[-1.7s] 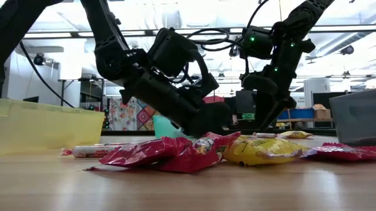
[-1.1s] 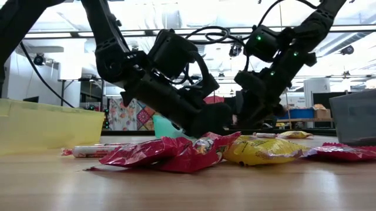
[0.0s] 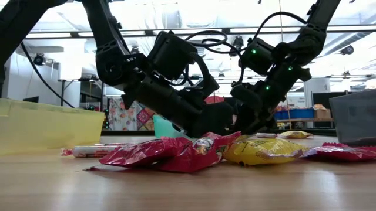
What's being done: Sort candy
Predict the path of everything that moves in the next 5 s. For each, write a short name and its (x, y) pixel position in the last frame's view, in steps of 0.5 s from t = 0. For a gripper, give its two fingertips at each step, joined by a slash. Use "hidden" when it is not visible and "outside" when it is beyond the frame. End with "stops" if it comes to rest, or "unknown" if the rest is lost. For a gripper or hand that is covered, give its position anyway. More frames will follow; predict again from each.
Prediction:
yellow Starburst candy packet: (242, 138) (240, 136) (238, 131) (232, 116) (224, 101) (216, 86) (210, 71) (203, 56) (200, 55) (196, 57) (122, 69)
robot's left gripper: (228, 144)/(228, 144) (229, 143)/(229, 143) (230, 134)/(230, 134) (226, 119)/(226, 119) (227, 85)/(227, 85) (191, 62)/(191, 62) (185, 62)/(186, 57) (184, 62)/(188, 52) (194, 47)/(197, 42) (192, 50)/(192, 50) (127, 49)/(127, 49)
robot's right gripper: (232, 141)/(236, 143) (233, 142)/(233, 142) (228, 126)/(228, 126) (227, 112)/(227, 112) (220, 90)/(220, 90) (218, 81)/(218, 81) (213, 61)/(213, 62) (206, 46)/(206, 46) (201, 48)/(201, 48) (201, 47)/(202, 49) (201, 44)/(204, 49)

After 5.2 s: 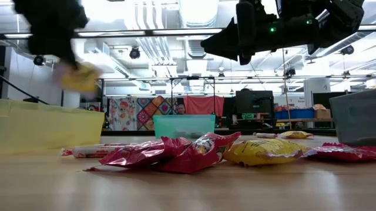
yellow Starburst candy packet: (78, 78) (21, 109) hidden hidden hidden hidden hidden hidden hidden hidden hidden
Smarties candy roll: (265, 135) (265, 135) (265, 135) (265, 135) (265, 135) (265, 135) (265, 135) (264, 135) (248, 113) (211, 93) (195, 103)
robot's left gripper: (78, 69)/(78, 69) (34, 105)/(34, 105) (32, 106)/(32, 107) (72, 83)/(73, 83) (115, 59)/(115, 58) (119, 62)/(119, 61) (119, 62)/(119, 61) (120, 61)/(120, 61) (123, 58)/(124, 58) (132, 57)/(132, 56) (134, 55)/(134, 54)
robot's right gripper: (201, 45)/(204, 50) (201, 45)/(204, 50) (201, 45)/(204, 51) (200, 57)/(204, 63) (224, 93)/(230, 94) (245, 110)/(251, 109) (257, 135)/(264, 133) (261, 139)/(262, 139) (256, 116)/(256, 116) (203, 81)/(203, 81) (193, 99)/(194, 100)

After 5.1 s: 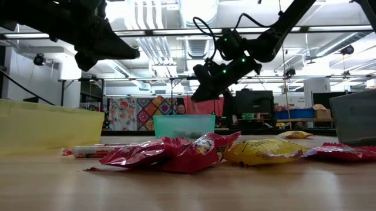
robot's left gripper: (134, 55)/(134, 54) (137, 62)/(137, 61) (149, 69)/(149, 68) (152, 71)/(152, 71) (151, 72)/(152, 71) (128, 71)/(128, 69) (49, 53)/(48, 49) outside outside outside outside
robot's right gripper: (192, 98)/(194, 99) (186, 85)/(190, 89) (184, 61)/(187, 65) (187, 59)/(189, 63) (197, 61)/(198, 66) (218, 47)/(217, 54) (230, 45)/(228, 52) (230, 46)/(228, 52) (232, 48)/(230, 54) stops

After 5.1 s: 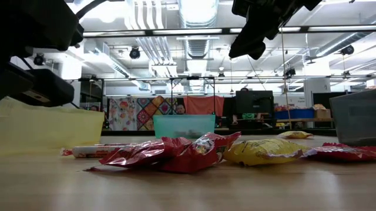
red Skittles packet: hidden (33, 126) (120, 73) (126, 74) (128, 73) (135, 81) (210, 62) (336, 43) hidden hidden hidden
robot's left gripper: outside (38, 112)/(38, 112) (125, 60)/(125, 60) (130, 63)/(130, 63) (133, 61)/(133, 61) (127, 54)/(127, 55) (109, 49)/(107, 50) (100, 53)/(98, 53) (112, 30)/(109, 29) (121, 27)/(119, 26) (123, 29)/(121, 28)
robot's right gripper: (232, 48)/(230, 55) (230, 53)/(229, 59) (181, 52)/(181, 58) (147, 65)/(150, 74) (130, 66)/(133, 72) (136, 77)/(136, 77) (198, 63)/(198, 64) (352, 31)/(351, 32) outside outside (358, 76)/(347, 80)

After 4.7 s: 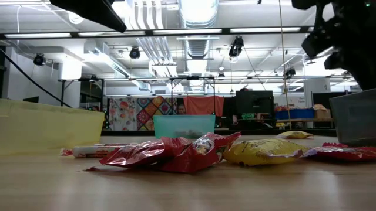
yellow Starburst candy packet: (295, 135) (295, 135) (295, 135) (295, 135) (295, 135) (295, 135) (295, 135) (295, 135) (294, 134) (261, 103) (226, 59)
robot's left gripper: (122, 28)/(120, 28) (123, 29)/(121, 28) (122, 29)/(121, 28) (128, 28)/(127, 28) (126, 31)/(125, 30) (127, 34)/(127, 34) (126, 45)/(126, 45) (127, 43)/(127, 43) (135, 30)/(136, 30) (141, 22)/(141, 21) (154, 32)/(154, 30)
robot's right gripper: outside (325, 61)/(318, 64) (268, 38)/(262, 43) (227, 48)/(228, 51) (242, 86)/(246, 88) (273, 113)/(283, 112) (280, 125)/(291, 124) (283, 134)/(295, 133) (288, 134)/(290, 134) (257, 103)/(257, 103) (225, 48)/(225, 49)

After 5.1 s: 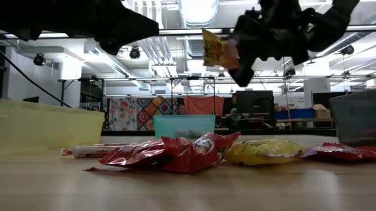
yellow Starburst candy packet: (220, 50) (202, 48) (184, 45) (167, 44) (78, 74) hidden hidden hidden hidden hidden hidden
robot's left gripper: (157, 30)/(157, 27) (177, 49)/(178, 44) (178, 45)/(178, 45) (161, 45)/(161, 45) (77, 69)/(77, 69) outside outside (3, 109)/outside (89, 66)/(83, 64) (117, 48)/(111, 44) (118, 50)/(112, 47)
robot's right gripper: (220, 41)/(220, 42) (193, 32)/(192, 33) (187, 39)/(187, 39) (185, 29)/(181, 40) (183, 37)/(181, 51) (184, 39)/(181, 53) (184, 39)/(181, 54) (184, 42)/(181, 56) (210, 89)/(212, 95) (294, 98)/(283, 103) (333, 108)/(320, 111)

